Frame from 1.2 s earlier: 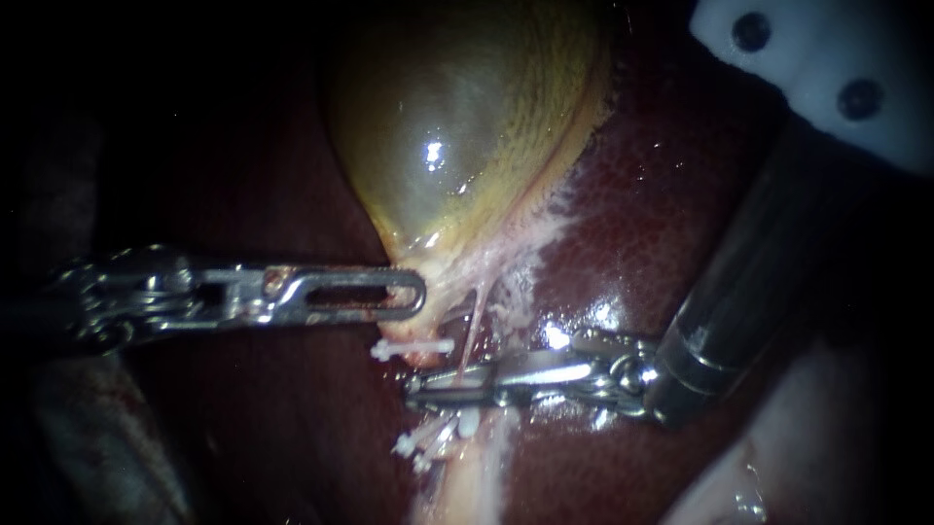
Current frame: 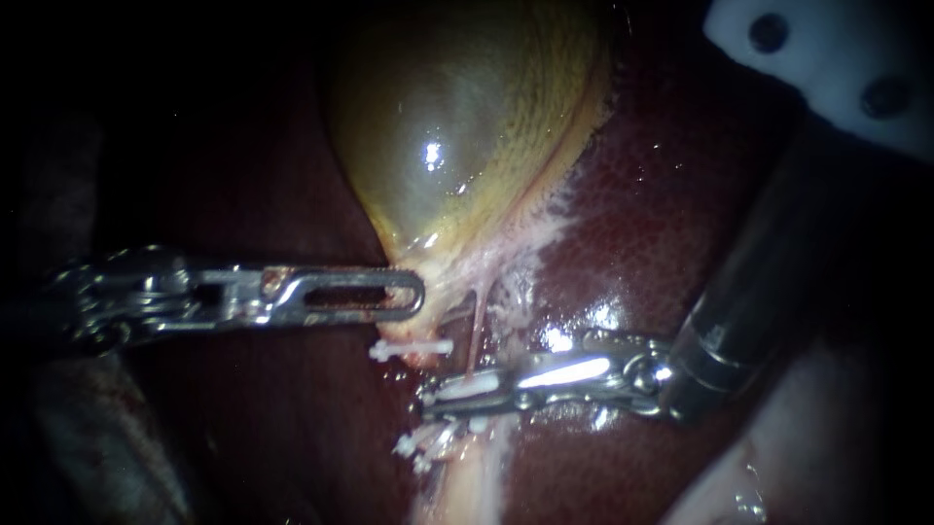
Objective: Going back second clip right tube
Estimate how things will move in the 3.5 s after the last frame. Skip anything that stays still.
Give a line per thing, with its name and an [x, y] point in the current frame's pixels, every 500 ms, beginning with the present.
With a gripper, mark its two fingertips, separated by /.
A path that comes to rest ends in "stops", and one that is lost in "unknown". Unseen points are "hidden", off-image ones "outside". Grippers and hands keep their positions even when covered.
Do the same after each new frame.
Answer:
white surgical clip: [464, 389] [465, 385] [466, 380] [467, 376] [467, 376] [471, 371] [480, 367] [486, 366]
left gripper: [423, 295]/[419, 287] [423, 295]/[418, 288] [422, 296]/[418, 288] [422, 296]/[418, 289] [423, 295]/[419, 287] [428, 287]/[423, 279] [445, 281]/[441, 274] [458, 281]/[454, 274]
right gripper: [423, 391]/[423, 411] [456, 366]/[458, 401] [489, 342]/[493, 391] [524, 318]/[529, 380] [568, 295]/[566, 363] stops

